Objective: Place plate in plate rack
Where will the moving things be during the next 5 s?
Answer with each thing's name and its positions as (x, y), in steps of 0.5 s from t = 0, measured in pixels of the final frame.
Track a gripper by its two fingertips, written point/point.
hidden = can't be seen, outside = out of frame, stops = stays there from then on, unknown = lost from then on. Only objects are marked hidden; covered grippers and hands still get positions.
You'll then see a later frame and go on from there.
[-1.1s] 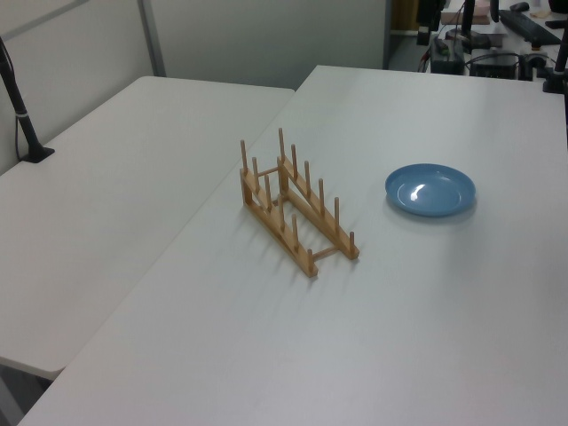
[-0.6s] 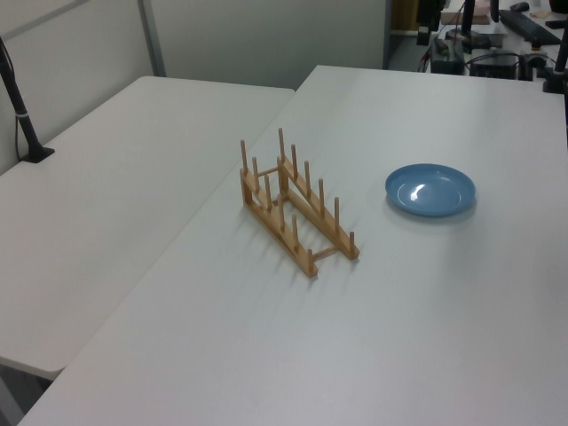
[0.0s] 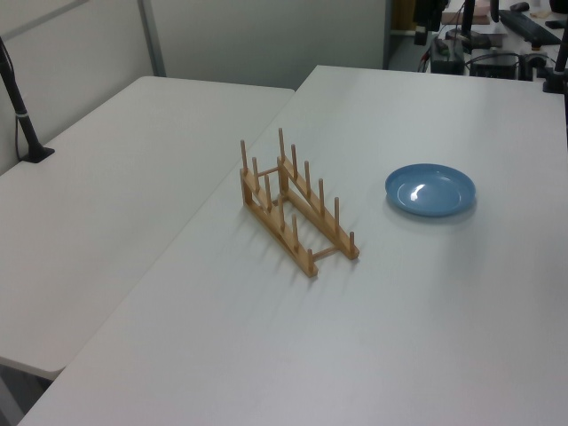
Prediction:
blue plate: (430, 190) (430, 190) (430, 190) (430, 190) (430, 190) (427, 189) (416, 185) (405, 174) (375, 134) (339, 90) (302, 67)
gripper: (432, 31)/(419, 44) (428, 37)/(411, 53) (426, 77)/(410, 99) (427, 117)/(422, 140) (427, 139)/(423, 162) (426, 153)/(424, 173) (422, 166)/(421, 170) (411, 146)/(410, 149) (387, 98)/(387, 100) (359, 56)/(358, 58) (322, 23)/(321, 26)

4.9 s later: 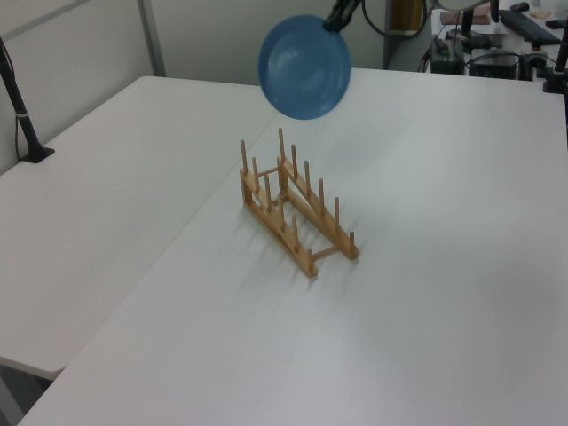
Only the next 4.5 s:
blue plate: (304, 67) (284, 76) (278, 103) (277, 121) (276, 132) (277, 151) (278, 156) stops
gripper: (325, 26)/(324, 29) (304, 32)/(303, 36) (297, 58)/(297, 62) (296, 74)/(296, 78) (295, 87)/(294, 91) (296, 90)/(293, 105) (304, 63)/(290, 100) (353, 56)/(325, 79) (418, 43)/(383, 54) (443, 32)/(415, 42)

